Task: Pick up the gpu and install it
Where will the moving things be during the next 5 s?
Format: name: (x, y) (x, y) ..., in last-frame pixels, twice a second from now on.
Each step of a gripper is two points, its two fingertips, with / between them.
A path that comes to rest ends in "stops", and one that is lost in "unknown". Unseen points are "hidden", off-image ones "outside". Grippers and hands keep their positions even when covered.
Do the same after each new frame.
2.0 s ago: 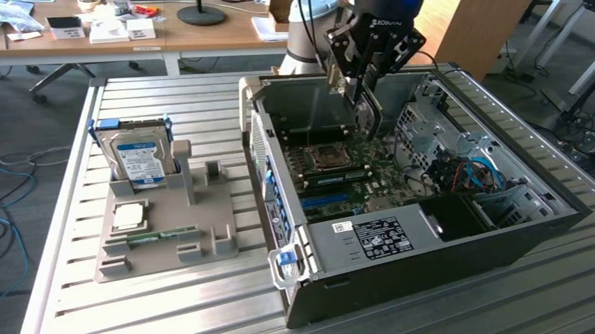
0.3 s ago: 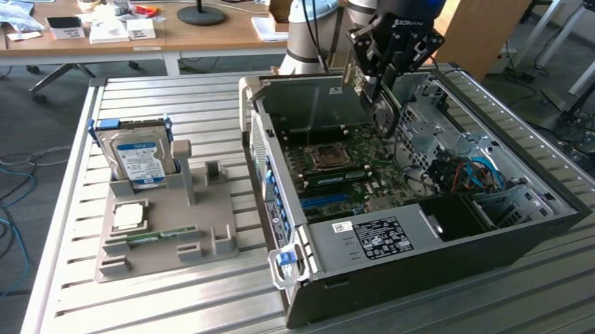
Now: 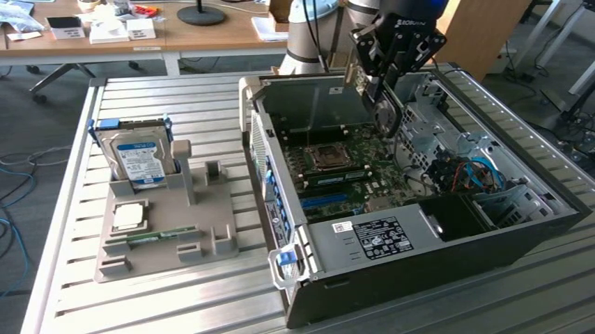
green graphics card with black fan: (377, 98) (378, 98) (378, 98) (381, 97) (386, 96) (390, 96) (393, 95) (395, 95) stops
gripper: (385, 93)/(374, 94) (385, 93)/(375, 94) (386, 93)/(376, 94) (389, 92)/(379, 93) (394, 92)/(384, 93) (398, 91)/(388, 92) (402, 90)/(393, 91) (405, 90)/(396, 91) stops

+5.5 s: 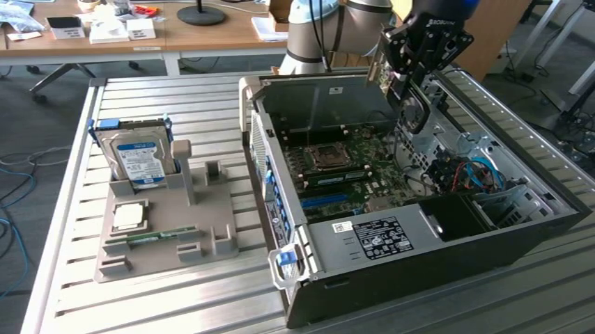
green graphics card with black fan: (401, 94) (401, 94) (402, 94) (404, 93) (407, 93) (410, 93) (413, 92) stops
gripper: (410, 90)/(400, 90) (410, 90)/(401, 90) (412, 89)/(402, 90) (413, 89)/(404, 90) (416, 89)/(406, 90) (419, 89)/(409, 90) (423, 88)/(414, 89) stops

